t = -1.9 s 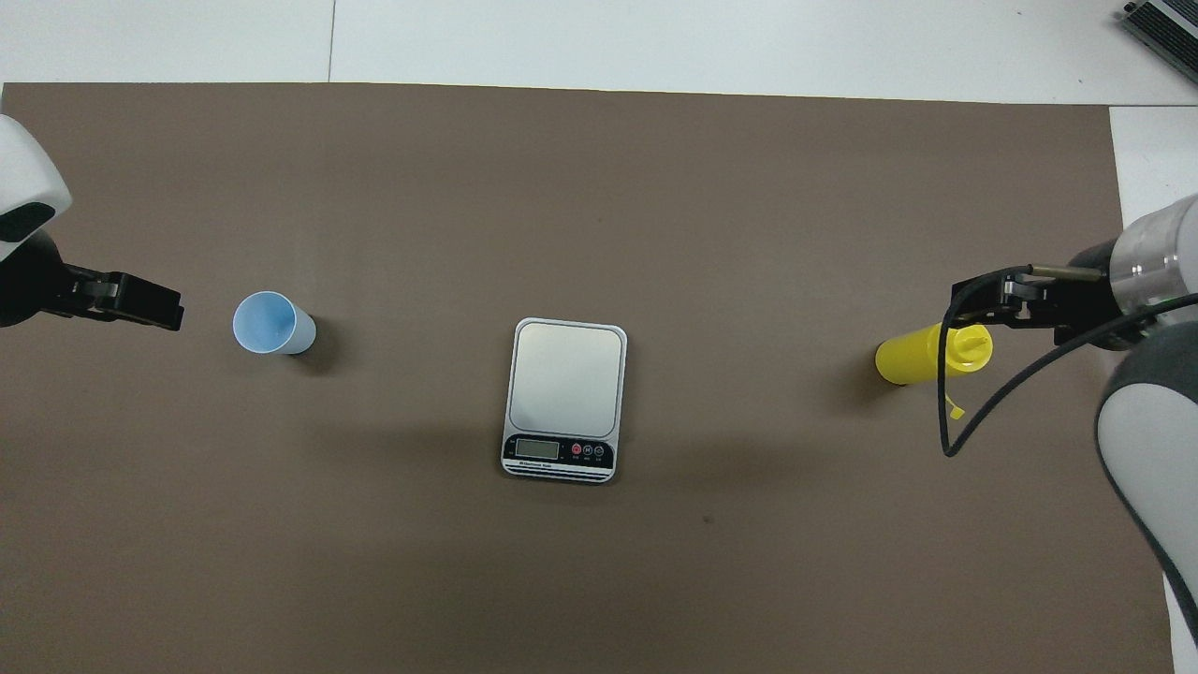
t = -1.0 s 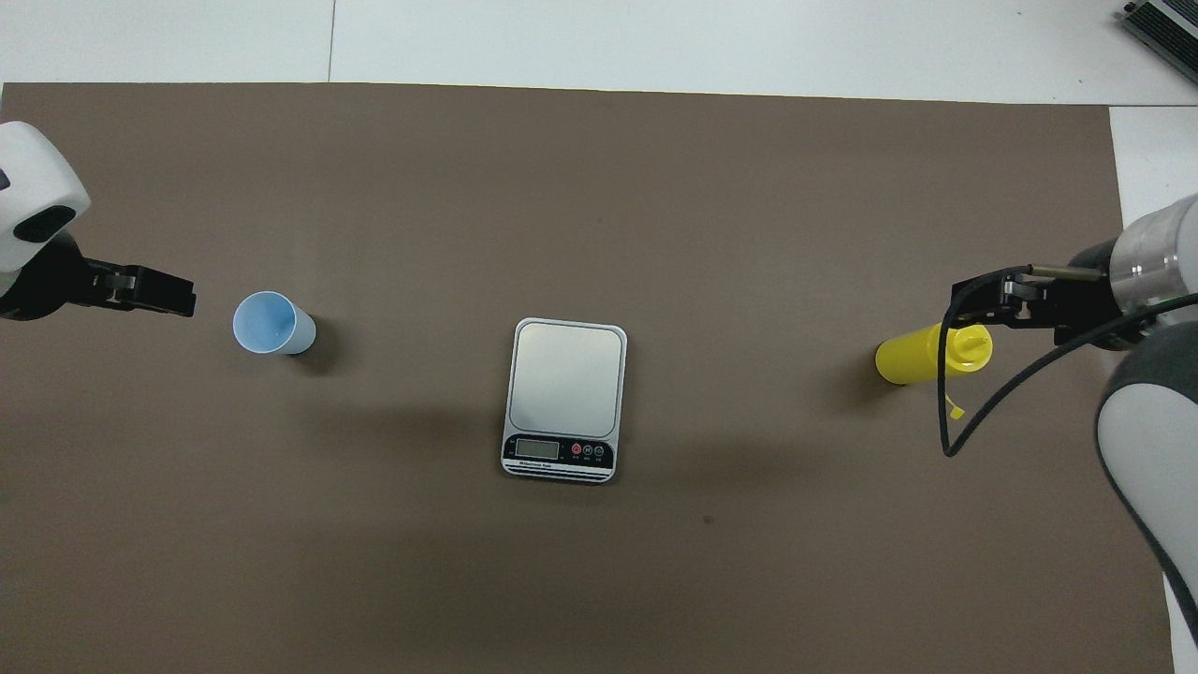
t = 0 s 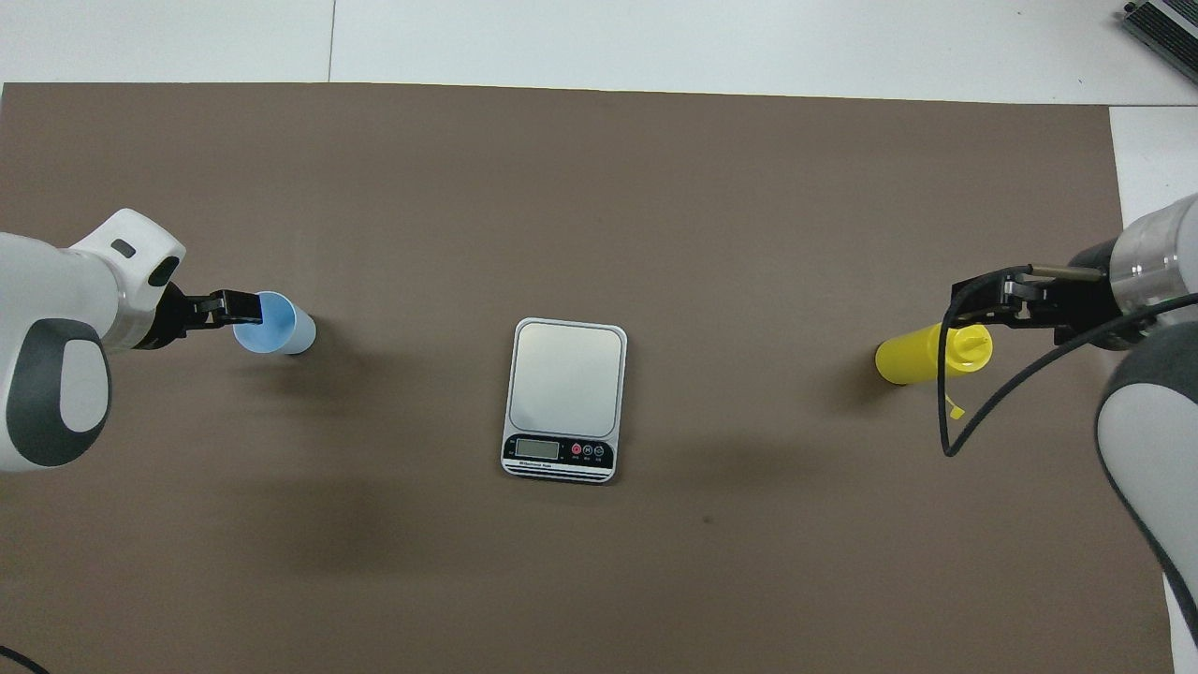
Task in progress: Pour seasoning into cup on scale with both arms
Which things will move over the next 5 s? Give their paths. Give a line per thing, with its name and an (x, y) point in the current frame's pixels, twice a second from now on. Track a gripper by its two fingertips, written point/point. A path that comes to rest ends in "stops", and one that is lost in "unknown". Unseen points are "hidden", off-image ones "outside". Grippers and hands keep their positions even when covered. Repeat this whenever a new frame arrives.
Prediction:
light blue cup: (273, 324) (273, 324) (273, 324) (262, 288) (337, 277) (500, 328) (558, 356) (567, 365) stops
robot's left gripper: (250, 311)/(178, 325) (272, 316)/(206, 332) (266, 322)/(243, 328) (236, 295)/(234, 295) (315, 283)/(312, 283) (474, 330)/(471, 330) (532, 356)/(529, 356) (542, 364)/(540, 364) (552, 358)/(519, 360) (480, 300)/(402, 306) (358, 283)/(274, 282)

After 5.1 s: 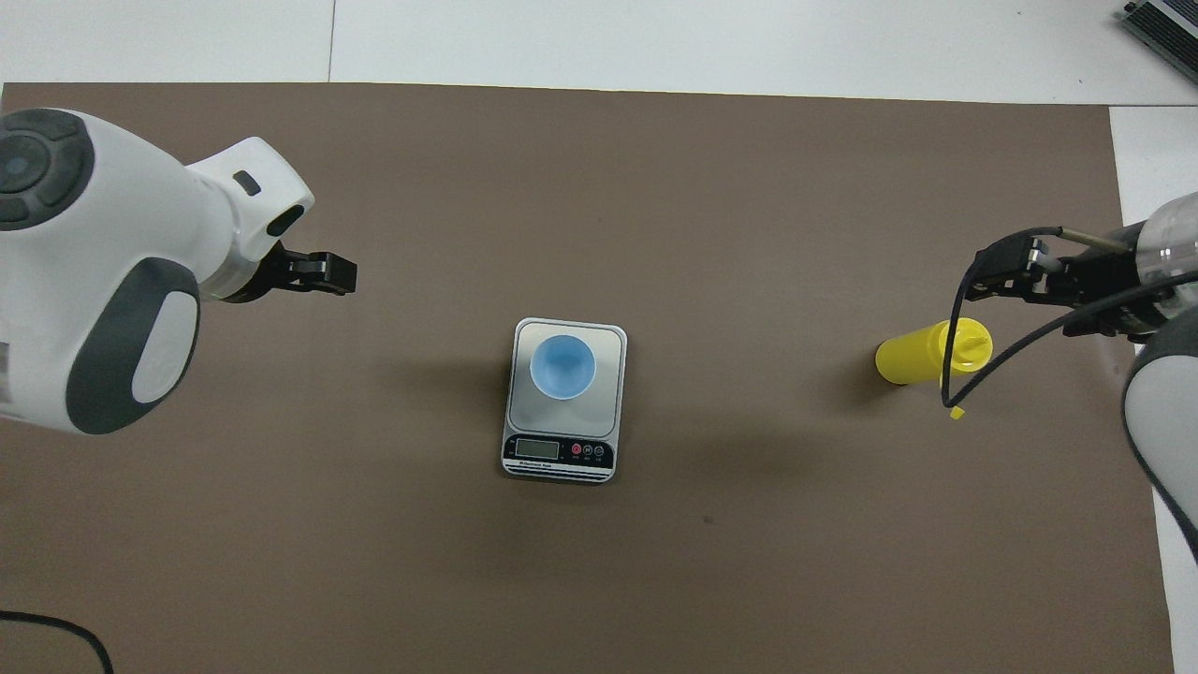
yellow squeeze bottle: (932, 352) (932, 352) (932, 352) (932, 352) (932, 352) (928, 355) (923, 361) (907, 352) (856, 300) (771, 253) (688, 232)
robot's left gripper: (338, 282)/(252, 279) (223, 289)/(129, 282) (127, 303)/(20, 294) (142, 314)/(37, 305) (146, 313)/(44, 306) (140, 328)/(37, 321) stops
robot's right gripper: (1066, 323)/(974, 291) (1065, 307)/(1001, 250) (1023, 310)/(977, 248) (988, 321)/(950, 259) (971, 350)/(936, 290) (949, 368)/(915, 307) (933, 389)/(898, 328) (908, 379)/(886, 342) (856, 327)/(841, 286) (792, 279)/(785, 233) (717, 241)/(709, 193)

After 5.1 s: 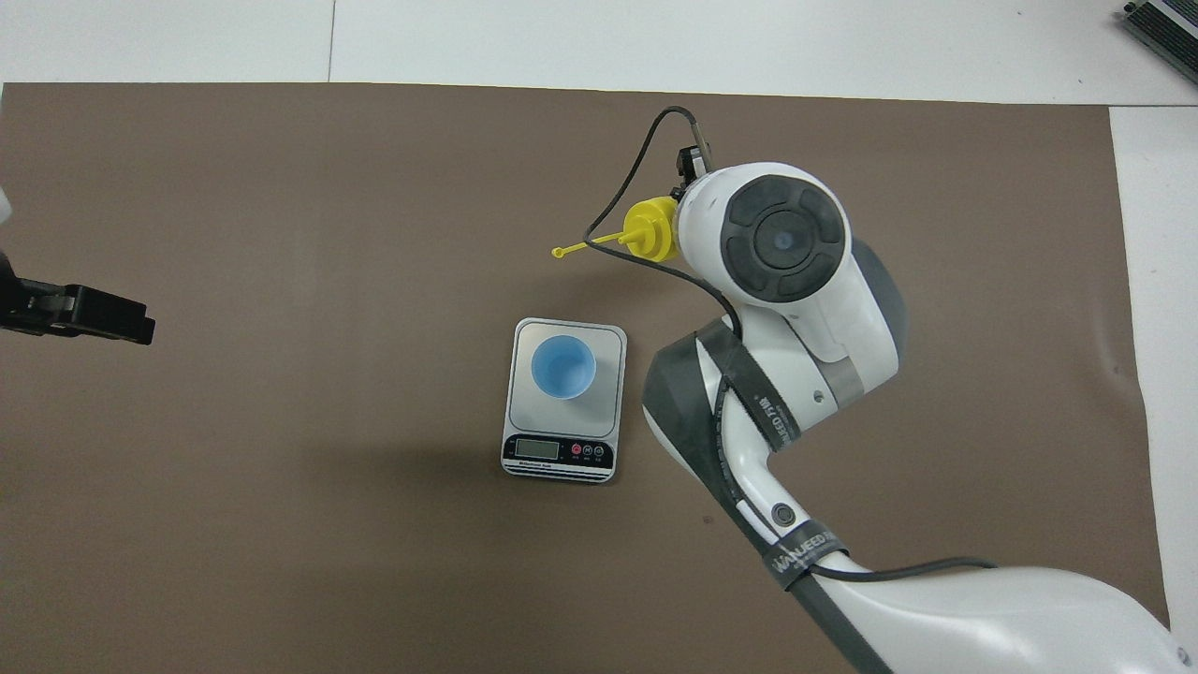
yellow squeeze bottle: (665, 228) (672, 210) (654, 206) (633, 223) (632, 234) (638, 231) (639, 229) (657, 215) (695, 229) (737, 274) (787, 309)
robot's right gripper: (701, 238)/(690, 192) (684, 227)/(663, 184) (667, 222)/(636, 188) (640, 243)/(603, 216) (647, 247)/(606, 225) (652, 247)/(611, 226) (651, 247)/(610, 225) (666, 228)/(628, 202) (702, 245)/(678, 208) (747, 302)/(730, 261) (812, 319)/(794, 278)

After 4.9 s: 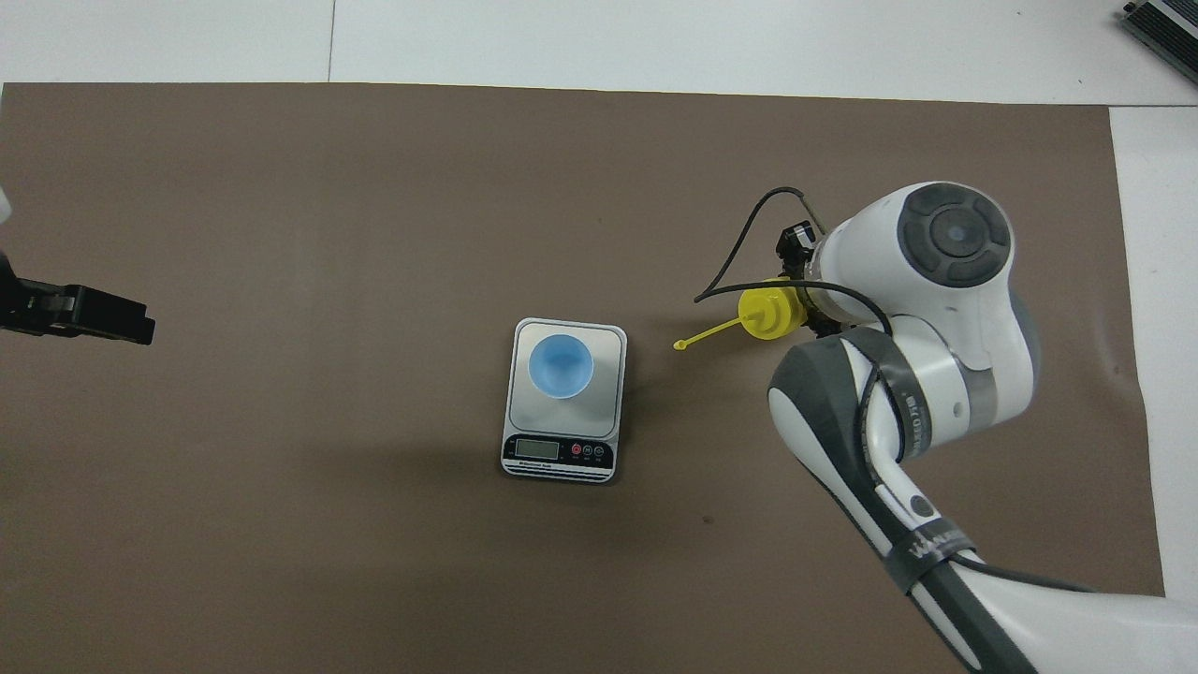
yellow squeeze bottle: (775, 309) (855, 309) (902, 317) (914, 329) (920, 333) stops
robot's right gripper: (806, 317)/(787, 277) (868, 329)/(853, 288) (906, 340)/(899, 297) (906, 354)/(897, 313) (911, 357)/(901, 315) (950, 360)/(931, 294) (1018, 342)/(978, 280) (1023, 322)/(953, 277) (1033, 315)/(947, 288) (1056, 325)/(963, 304) (1048, 326)/(953, 314)

